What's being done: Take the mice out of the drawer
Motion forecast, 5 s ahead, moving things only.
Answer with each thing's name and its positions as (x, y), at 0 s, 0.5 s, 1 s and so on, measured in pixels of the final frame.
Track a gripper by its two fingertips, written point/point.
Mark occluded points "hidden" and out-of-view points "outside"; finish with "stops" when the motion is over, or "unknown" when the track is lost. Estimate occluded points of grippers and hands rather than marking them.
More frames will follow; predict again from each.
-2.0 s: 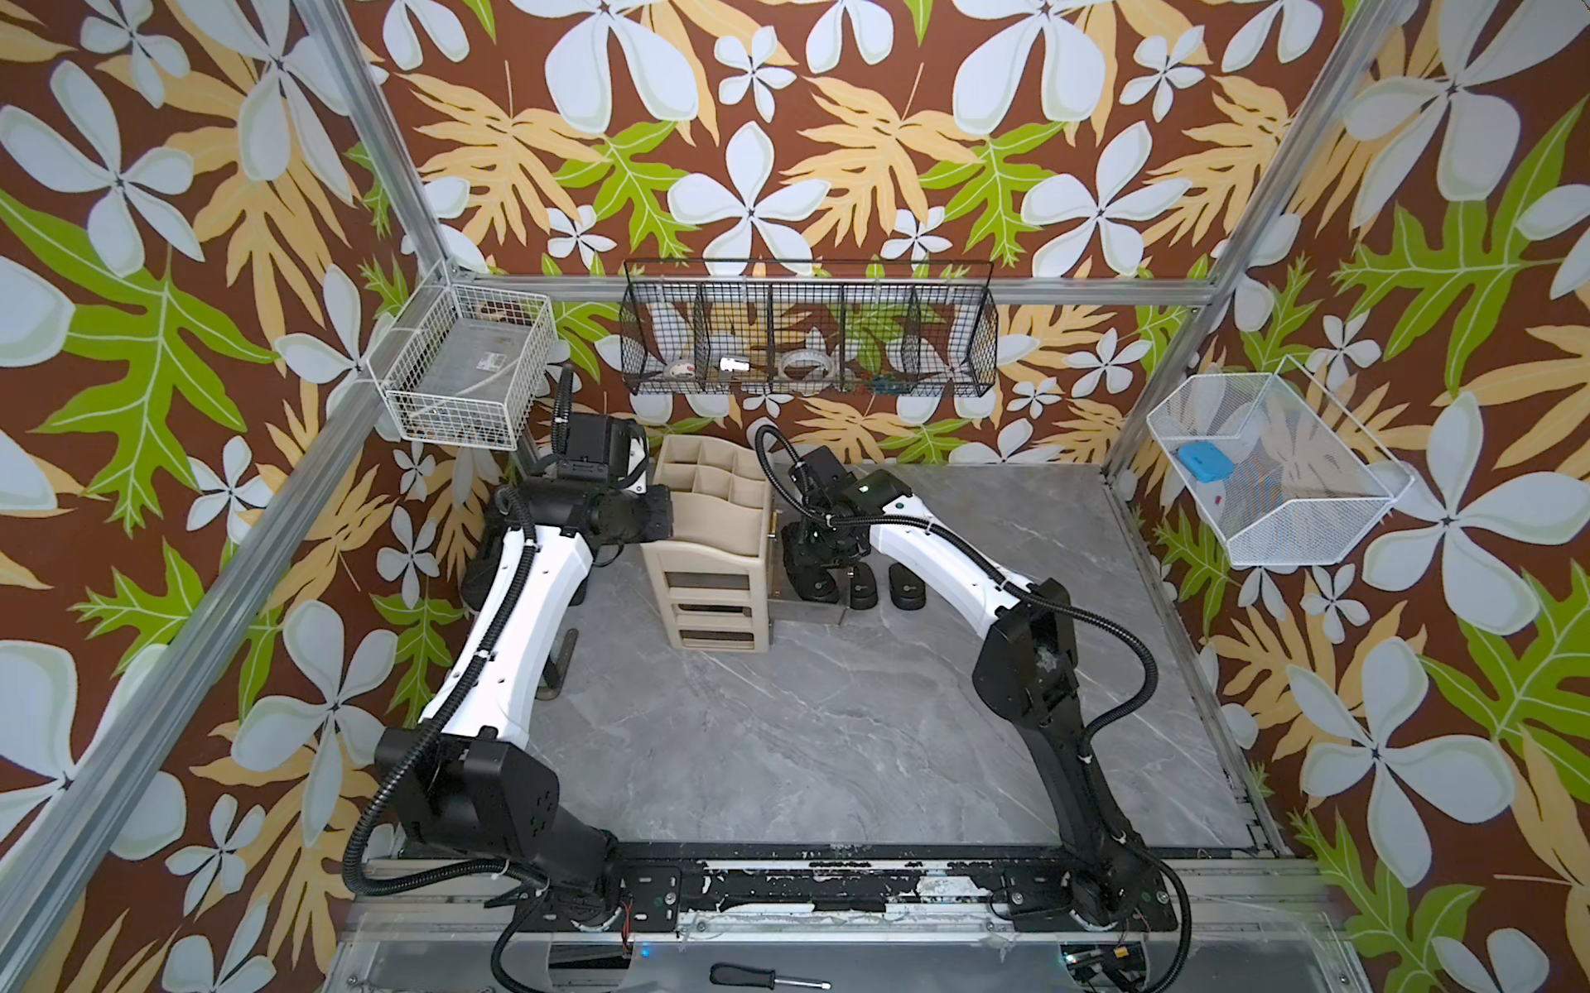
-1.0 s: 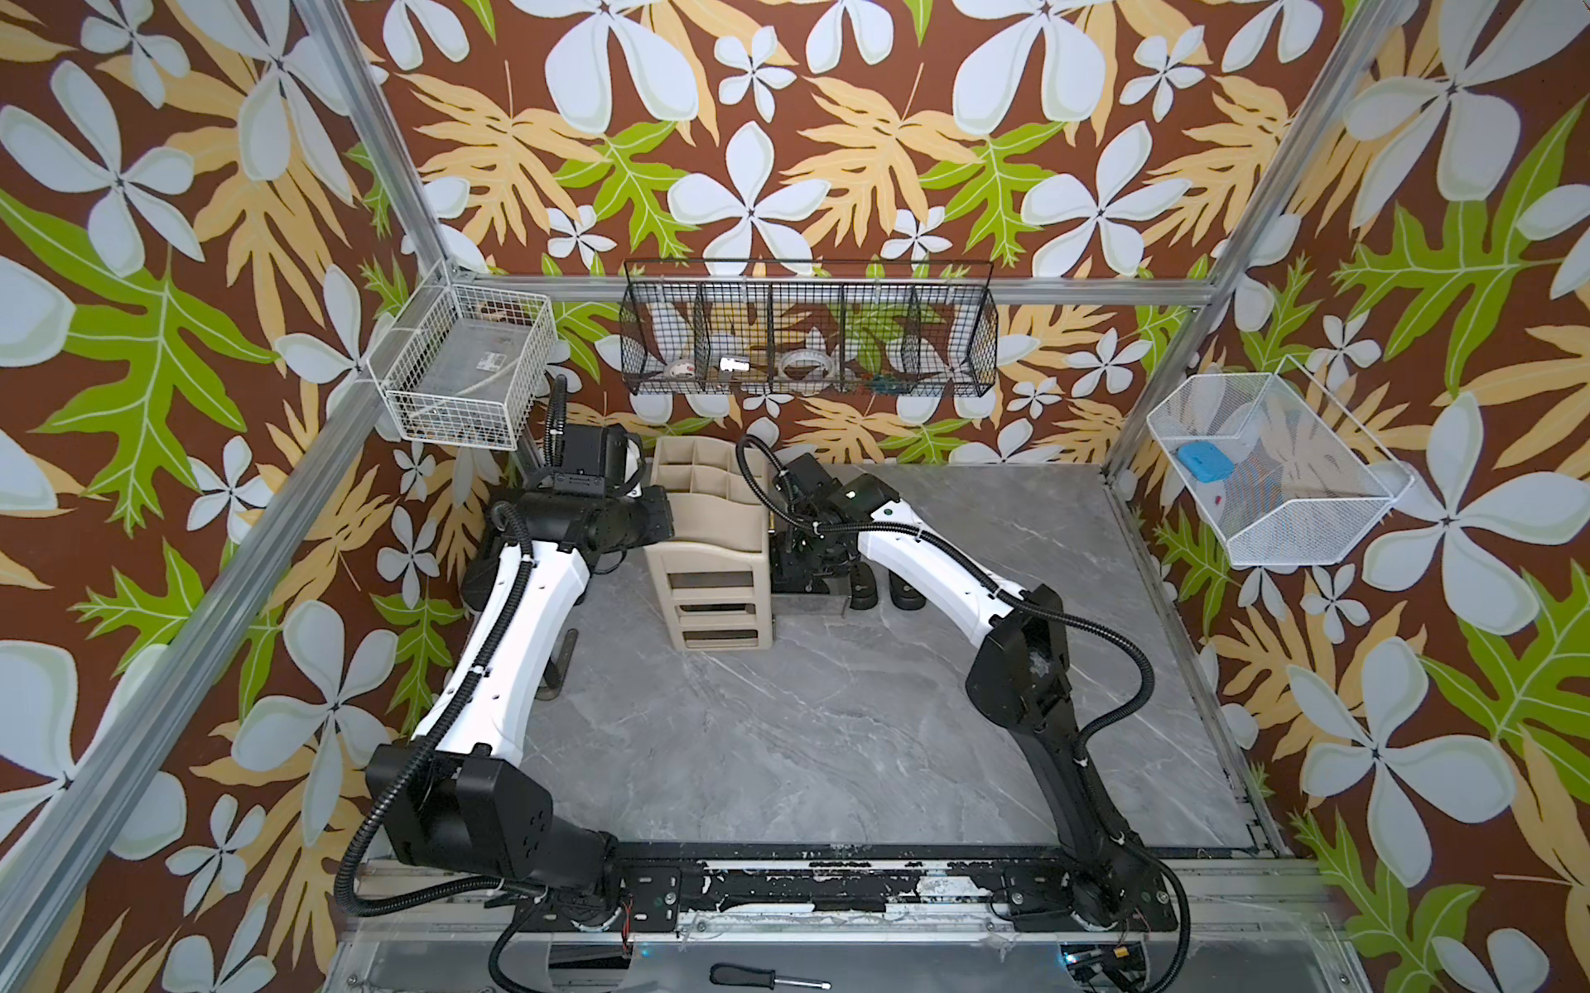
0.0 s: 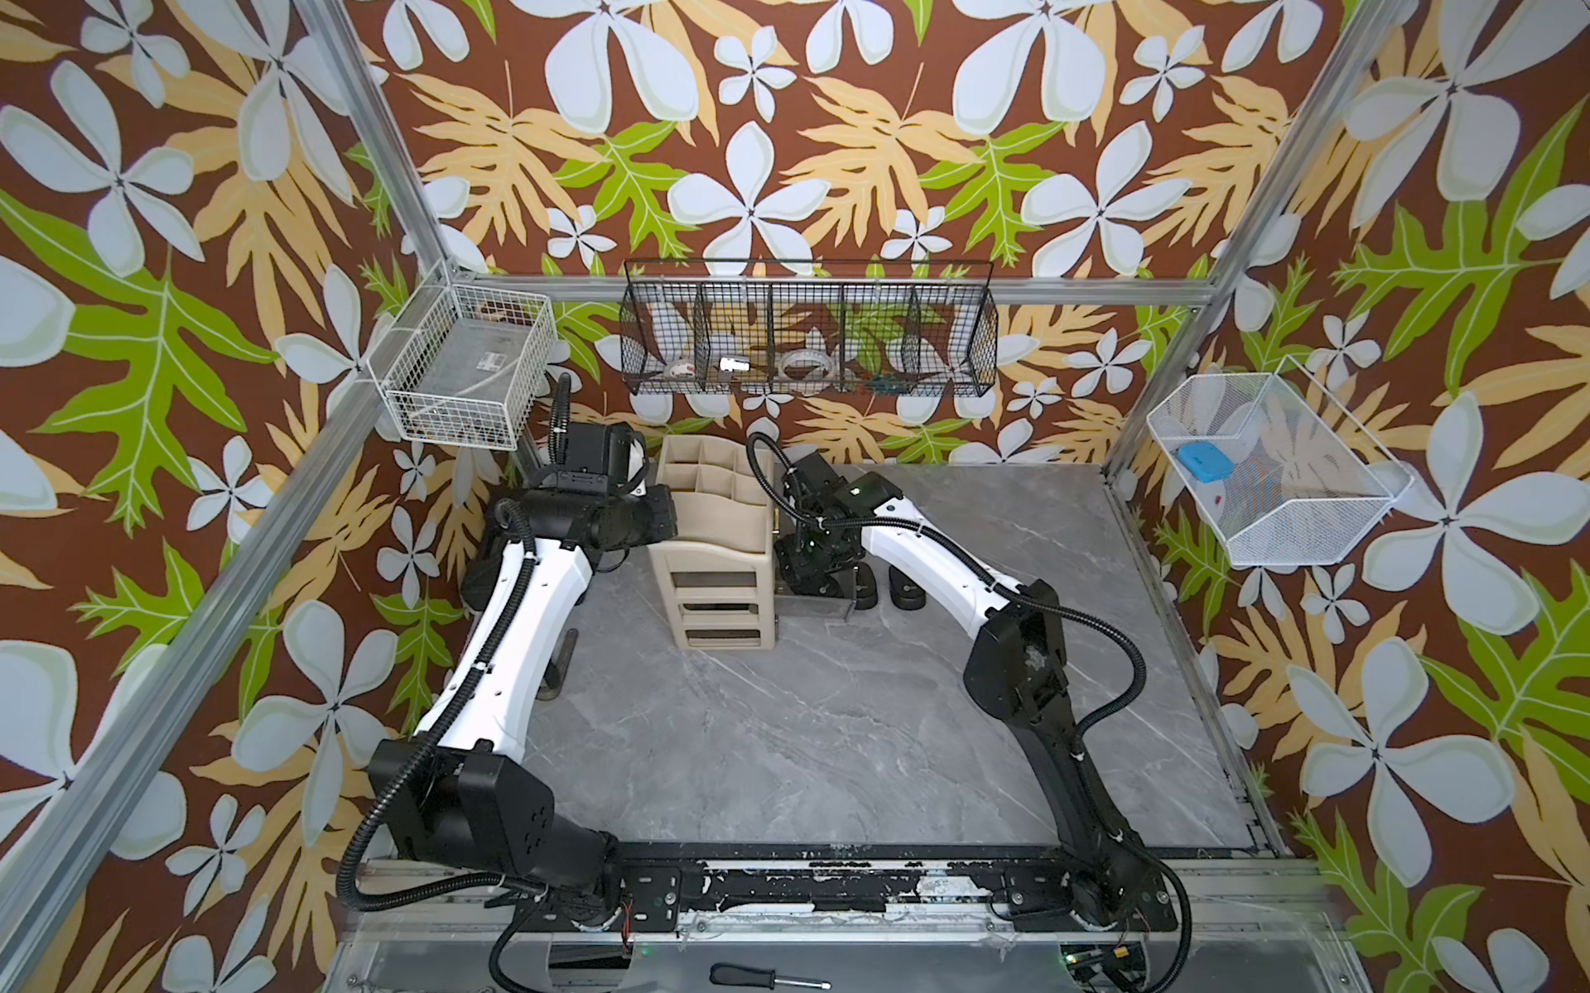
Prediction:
upper translucent drawer: (810, 566) (810, 566) (810, 566) (810, 566) (810, 566) (810, 566) (804, 566) (793, 566) (792, 566) (782, 565) (750, 564)
black mouse: hidden hidden hidden hidden (809, 567) (822, 533) (865, 563) (883, 645) stops
robot's right gripper: (785, 575)/(822, 565) (784, 581)/(827, 569) (789, 589)/(827, 574) (788, 581)/(817, 572) (787, 562)/(818, 558) (796, 516)/(827, 518) (859, 557)/(891, 560) (865, 629)/(896, 633) (855, 632)/(896, 640) (865, 586)/(905, 593) (791, 576)/(827, 577)

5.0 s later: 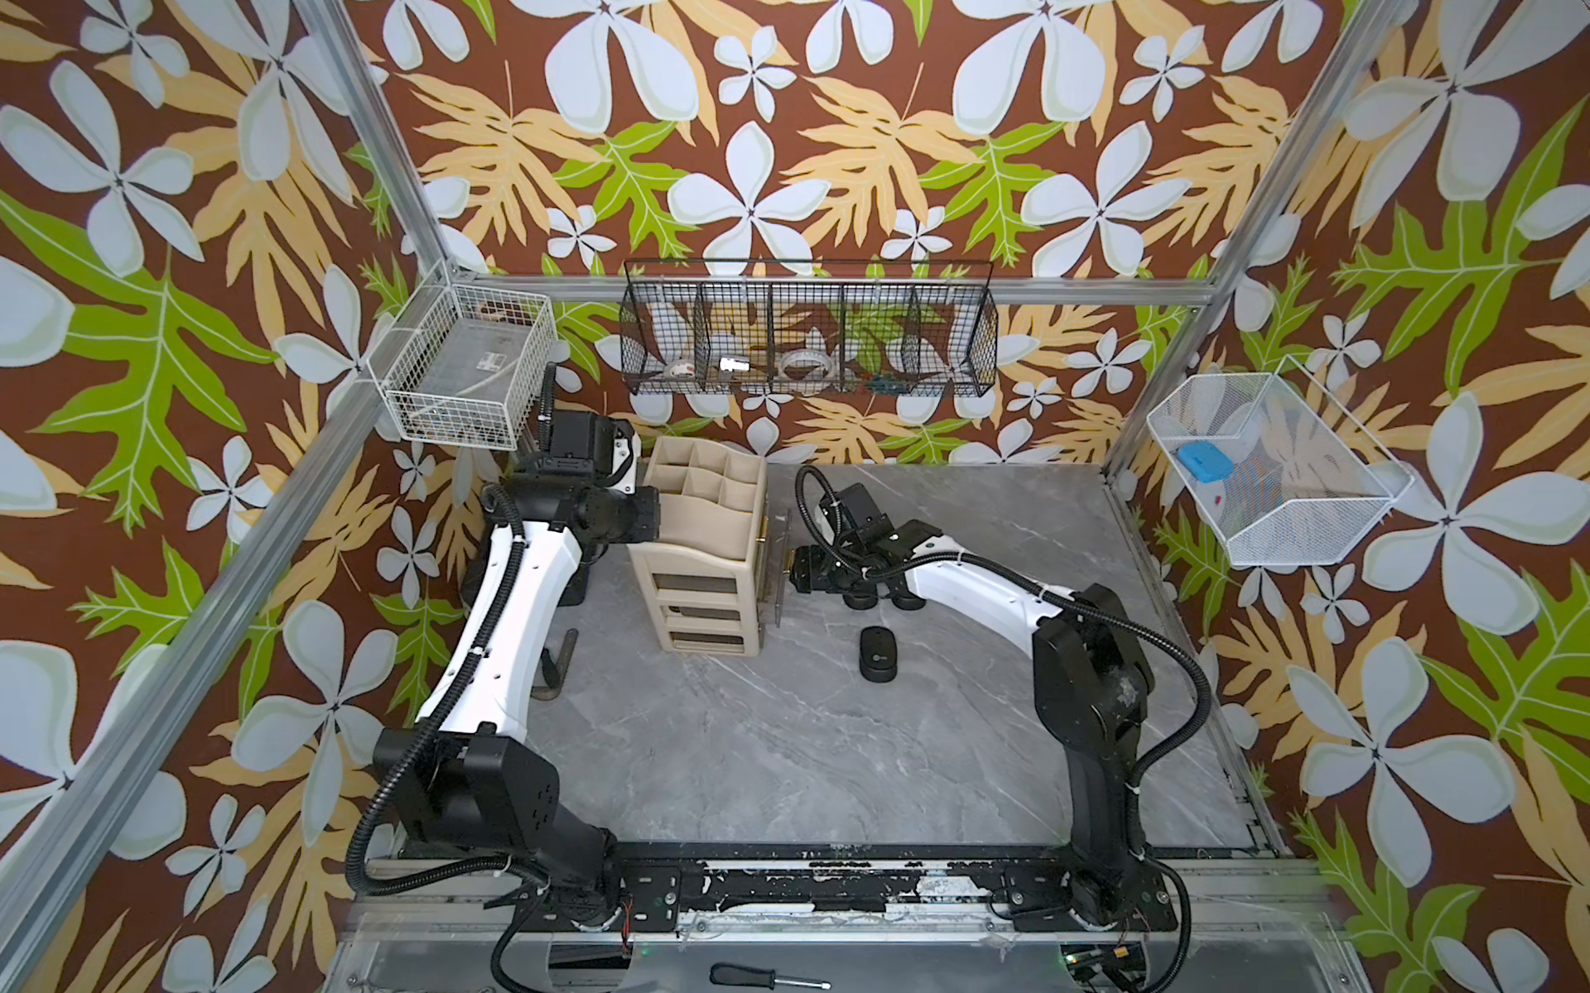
robot's left gripper: (646, 519)/(651, 519) (642, 515)/(647, 515) (637, 513)/(642, 513) (638, 511)/(643, 512) (638, 510)/(643, 510) (637, 509)/(642, 510) (633, 511)/(638, 512) (633, 516)/(637, 517) (638, 517)/(643, 518) (618, 500)/(646, 505) (652, 470)/(699, 480)
robot's right gripper: (791, 576)/(827, 578) (758, 584)/(793, 585) (781, 593)/(798, 602) (763, 587)/(774, 596) (758, 588)/(766, 596) (759, 588)/(762, 592) (771, 590)/(773, 593) (769, 596)/(771, 598) stops

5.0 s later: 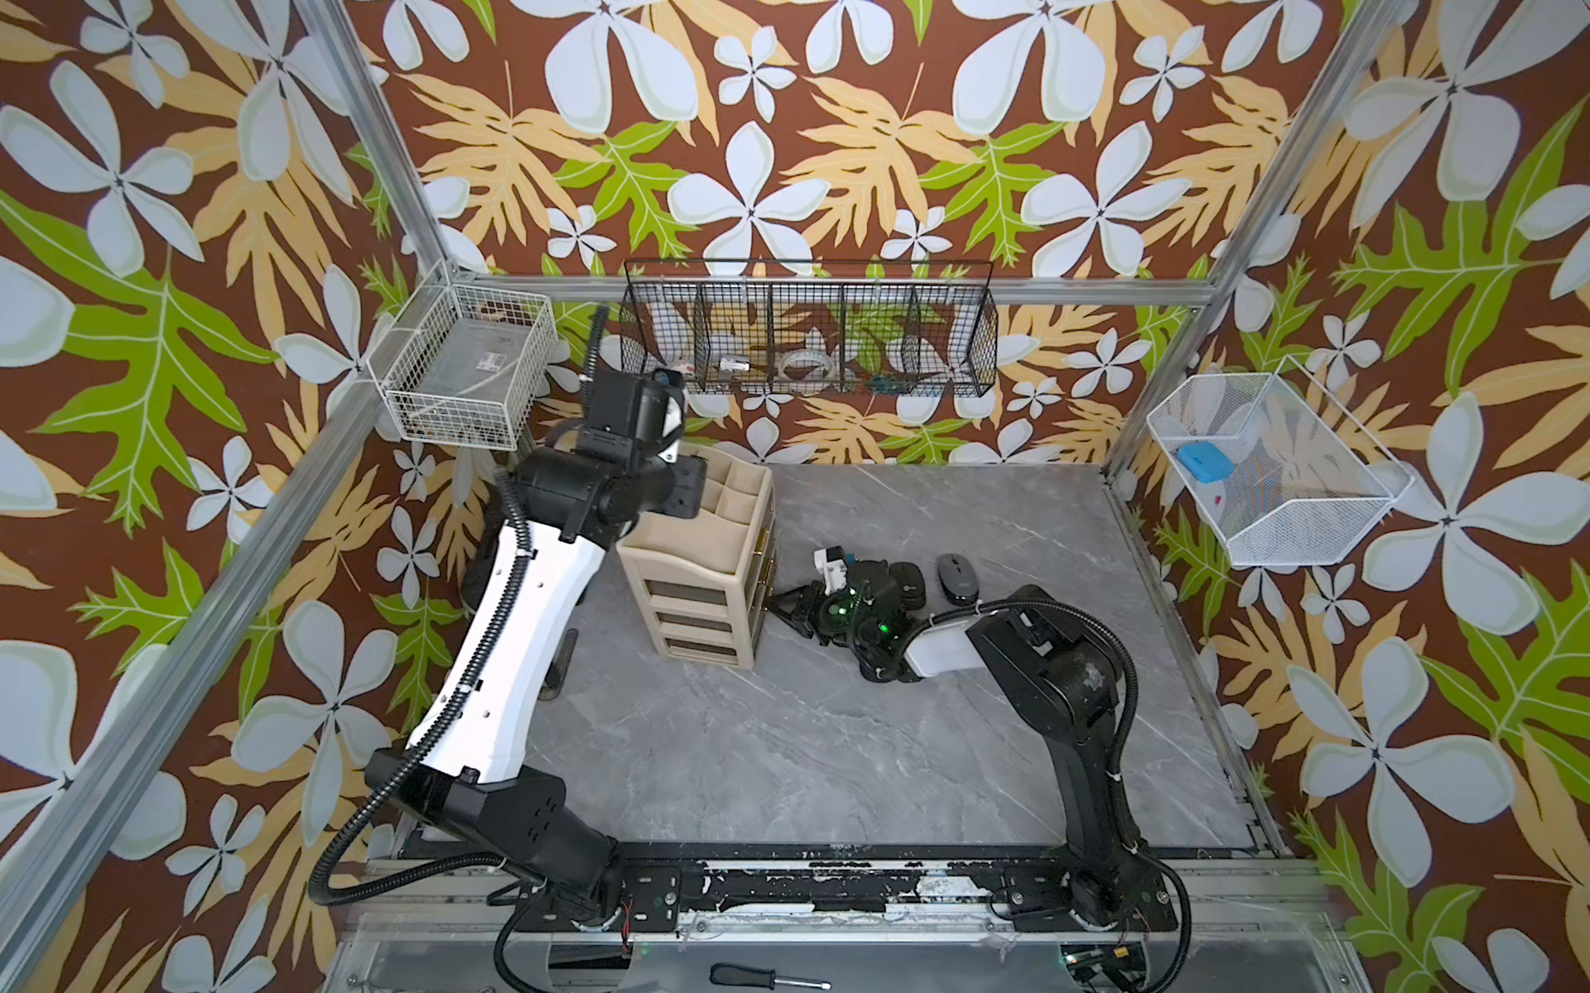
beige drawer organizer: (698, 554) (698, 554) (697, 551) (694, 545) (690, 543) (686, 541) (680, 539) stops
upper translucent drawer: (728, 568) (728, 568) (726, 567) (721, 563) (717, 560) (713, 558) (706, 556) (700, 555) stops
robot's left gripper: (652, 470)/(699, 480) (730, 536)/(760, 547) (740, 543)/(749, 546) (743, 541)/(751, 543) (737, 538)/(745, 540) (736, 536)/(743, 538) (734, 534)/(741, 536) (719, 533)/(726, 535) (710, 532)/(719, 535) (682, 520)/(706, 525) (626, 482)/(656, 480)
robot's right gripper: (766, 603)/(768, 605) (766, 604)/(768, 606) (770, 601)/(772, 603) (759, 588)/(766, 597) (756, 591)/(761, 597) (757, 589)/(759, 592) (779, 597)/(780, 599) (807, 619)/(809, 621) (807, 607)/(816, 614) (768, 587)/(794, 572) (761, 602)/(786, 575)

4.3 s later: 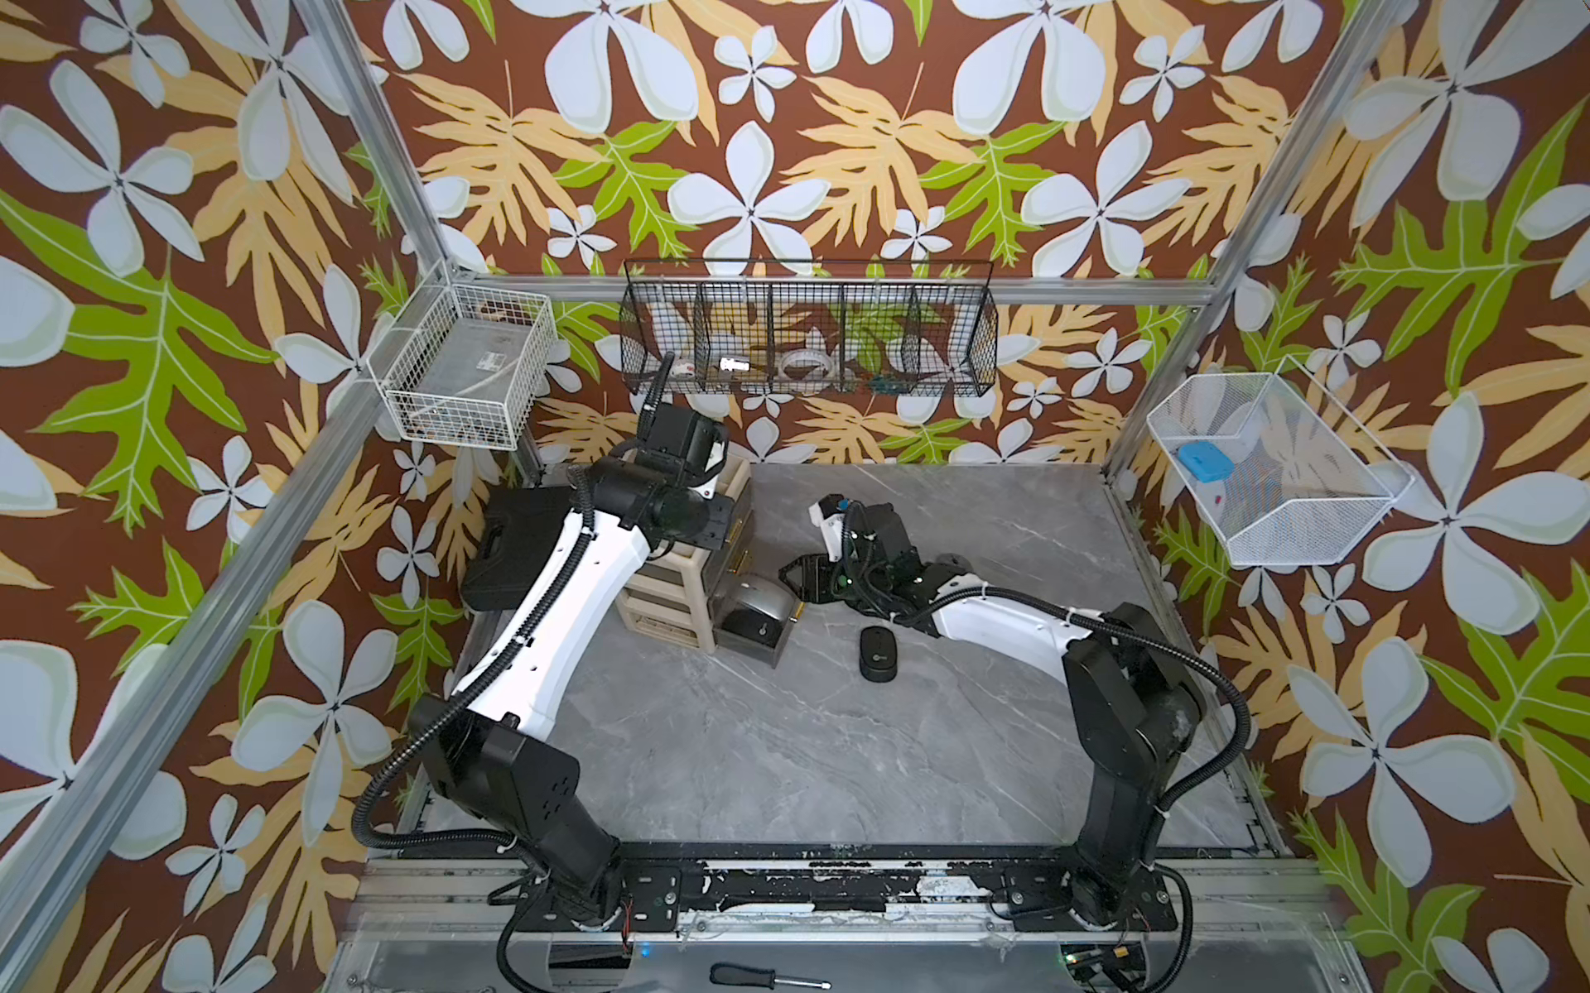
beige drawer organizer: (671, 536) (669, 536) (668, 536) (666, 536) (666, 536) (666, 536) (668, 536) (668, 543) (672, 549) (687, 555) (697, 578)
upper translucent drawer: (696, 554) (694, 554) (692, 554) (691, 554) (691, 554) (691, 553) (694, 552) (697, 554) (702, 556) (717, 560) (726, 585)
lower translucent drawer: (758, 606) (756, 603) (754, 601) (753, 598) (753, 598) (754, 597) (758, 593) (763, 588) (771, 586) (788, 586) (800, 610)
silver mouse: (763, 598) (760, 596) (758, 593) (755, 591) (755, 591) (756, 590) (759, 585) (763, 581) (769, 578) (786, 580) (798, 607)
black mouse: (750, 626) (749, 623) (749, 621) (748, 618) (749, 618) (751, 617) (756, 611) (762, 606) (771, 605) (791, 608) (801, 636)
robot's left gripper: (695, 518)/(716, 524) (654, 508)/(678, 509) (583, 478)/(622, 471) (593, 489)/(629, 484) (592, 495)/(626, 490) (593, 496)/(626, 492) (590, 497)/(622, 493) (607, 521)/(625, 518) (621, 531)/(625, 530) (629, 527)/(633, 526) (642, 551)/(646, 549)
robot's right gripper: (778, 576)/(800, 573) (768, 595)/(793, 571) (750, 600)/(777, 569) (743, 601)/(770, 568) (744, 604)/(766, 573) (752, 620)/(768, 592) (757, 601)/(773, 576) (750, 552)/(777, 556) (752, 531)/(775, 562) (771, 545)/(783, 588) (789, 548)/(798, 592)

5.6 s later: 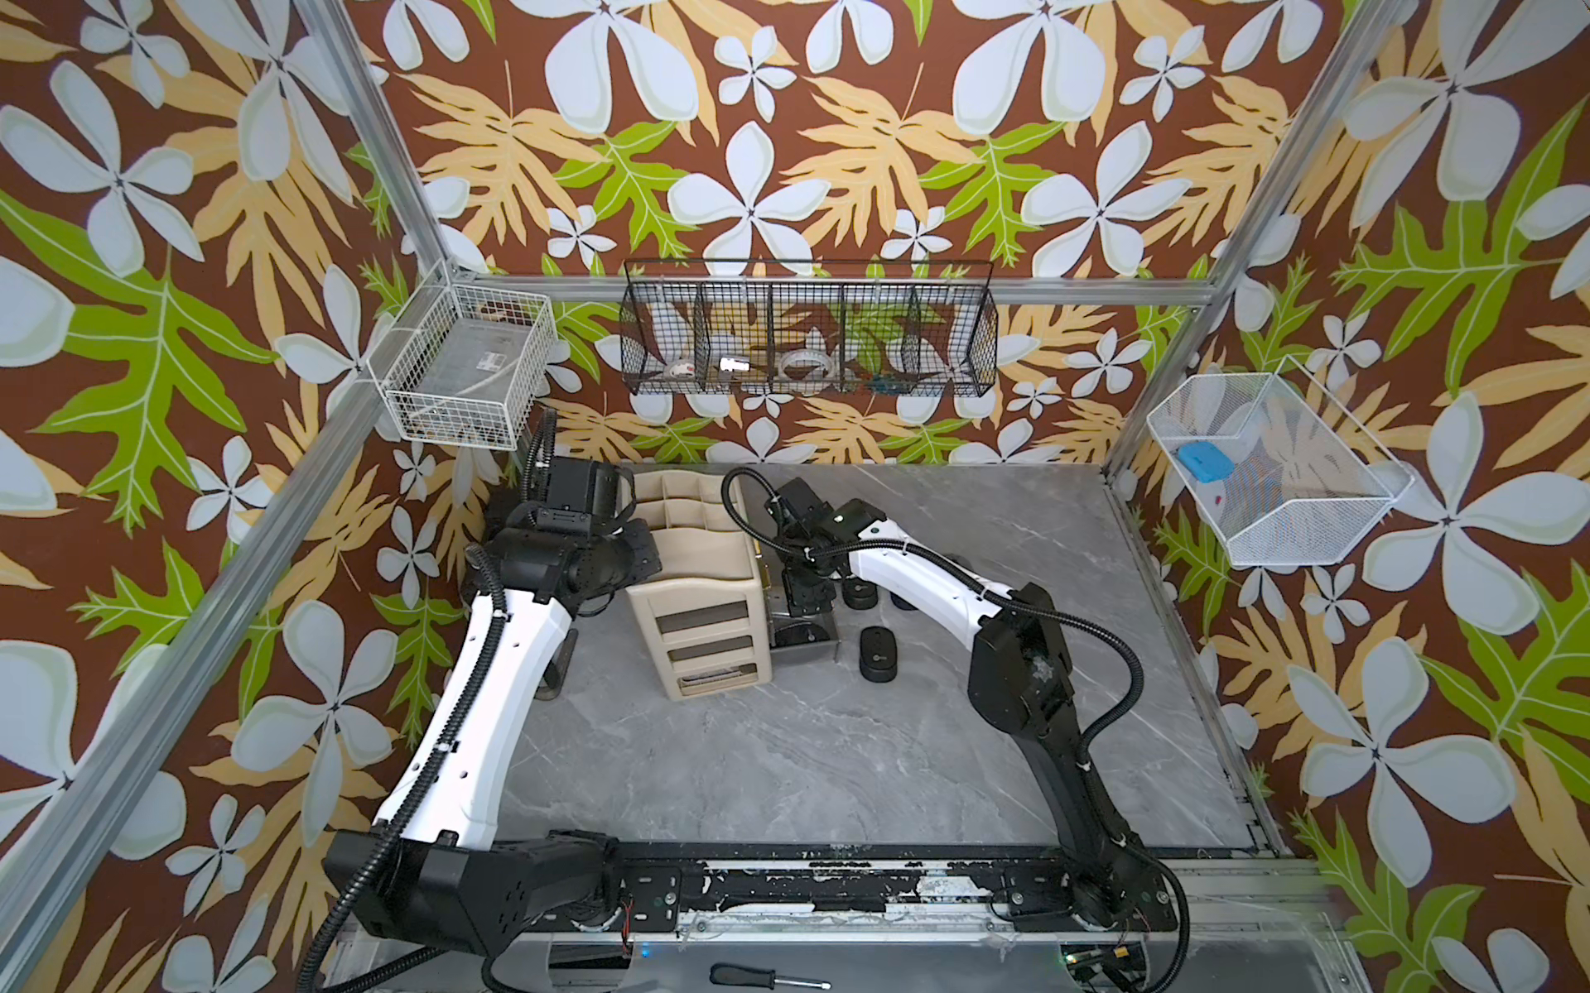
silver mouse: (798, 606) (801, 611) (800, 610) (800, 607) (801, 597) (802, 566) (867, 575) (940, 640) stops
robot's right gripper: (785, 562)/(796, 608) (791, 576)/(801, 619) (785, 587)/(795, 629) (781, 593)/(790, 625) (778, 577)/(787, 608) (802, 544)/(813, 578) (867, 554)/(879, 588) (939, 628)/(950, 662) (931, 613)/(947, 663) (837, 555)/(859, 599) (804, 582)/(824, 619)

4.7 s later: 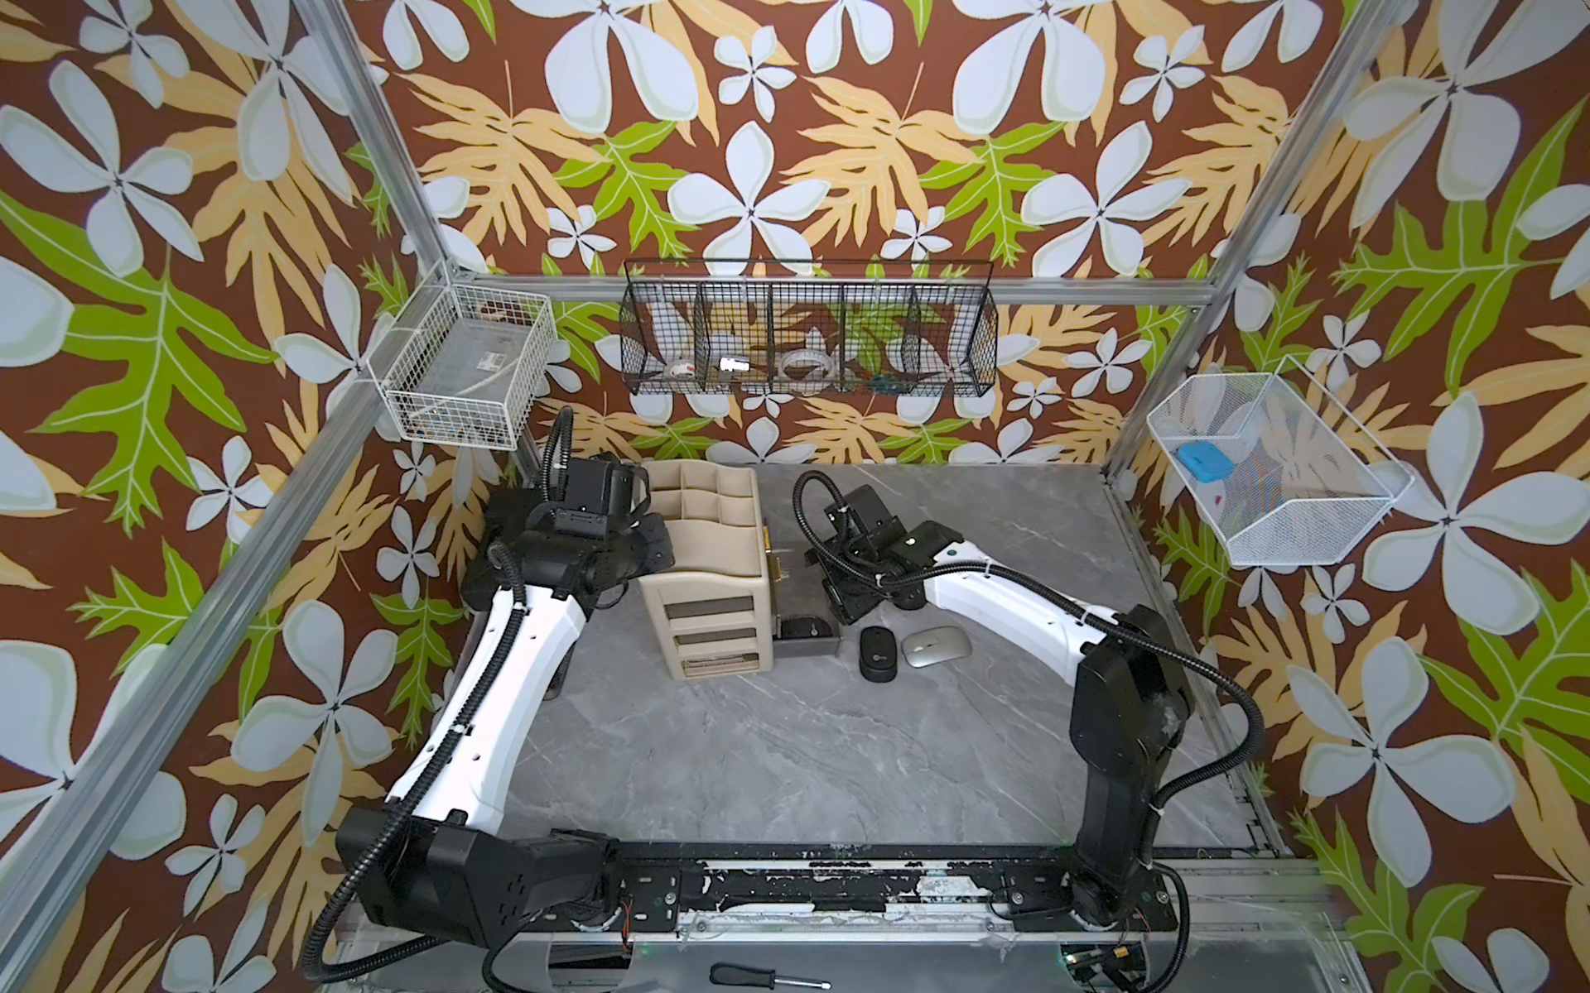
robot's right gripper: (811, 565)/(832, 605) (804, 593)/(824, 630) (796, 596)/(813, 631) (789, 567)/(809, 601) (791, 593)/(811, 630) (783, 557)/(804, 594) (788, 581)/(810, 619) (772, 559)/(796, 598) (780, 573)/(808, 612) (776, 567)/(803, 604) (787, 570)/(818, 604)

